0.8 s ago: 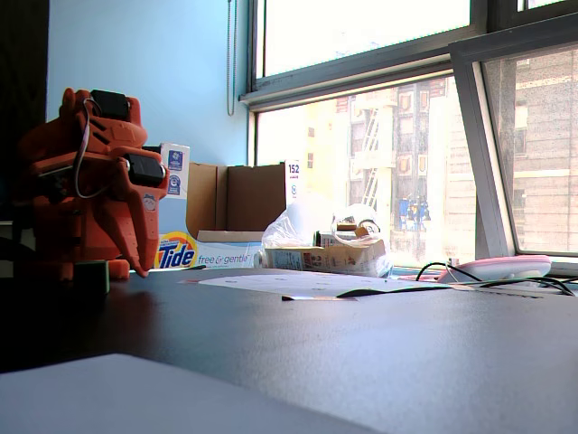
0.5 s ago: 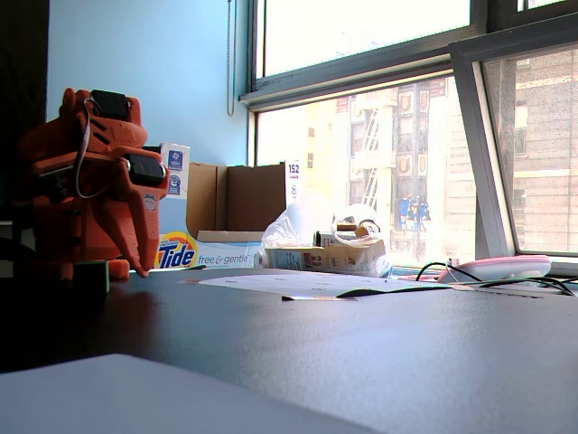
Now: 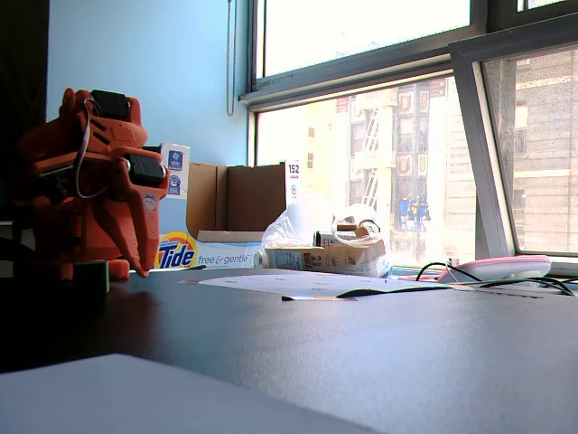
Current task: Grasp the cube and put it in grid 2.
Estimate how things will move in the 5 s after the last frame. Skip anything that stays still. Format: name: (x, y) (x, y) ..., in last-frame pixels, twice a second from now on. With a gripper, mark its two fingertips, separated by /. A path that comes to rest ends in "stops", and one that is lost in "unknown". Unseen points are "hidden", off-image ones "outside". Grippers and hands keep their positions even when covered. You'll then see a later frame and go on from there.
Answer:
green cube: (91, 278) (91, 278) (91, 278) (91, 278) (91, 278) (92, 277) (99, 266) (166, 208) (261, 174) (329, 204) (360, 233)
orange robot gripper: (144, 276)/(147, 269) (144, 276)/(147, 269) (124, 243)/(131, 234) (106, 222)/(115, 212) (97, 245)/(97, 242) (92, 266)/(85, 267) (97, 267)/(89, 268) (155, 213)/(166, 208) (243, 181)/(272, 172) (312, 209)/(343, 205) (344, 238)/(375, 235)

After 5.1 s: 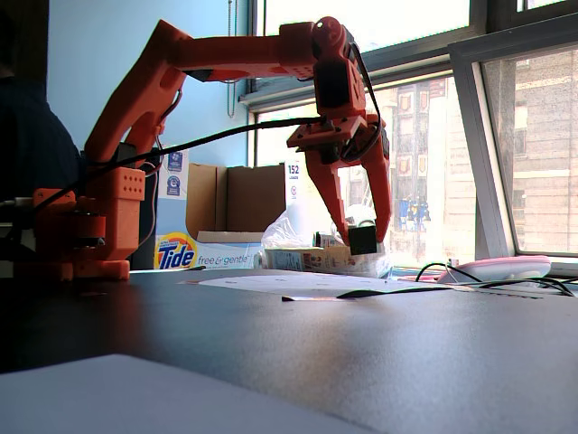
green cube: (364, 240) (369, 267) (374, 276) stops
orange robot gripper: (348, 245)/(379, 242) (354, 271)/(386, 269) (353, 257)/(409, 250) (257, 221)/(305, 210) (162, 185)/(201, 170) (148, 222)/(183, 197) (150, 270)/(183, 240) (149, 275)/(158, 264) (149, 275)/(152, 269) stops

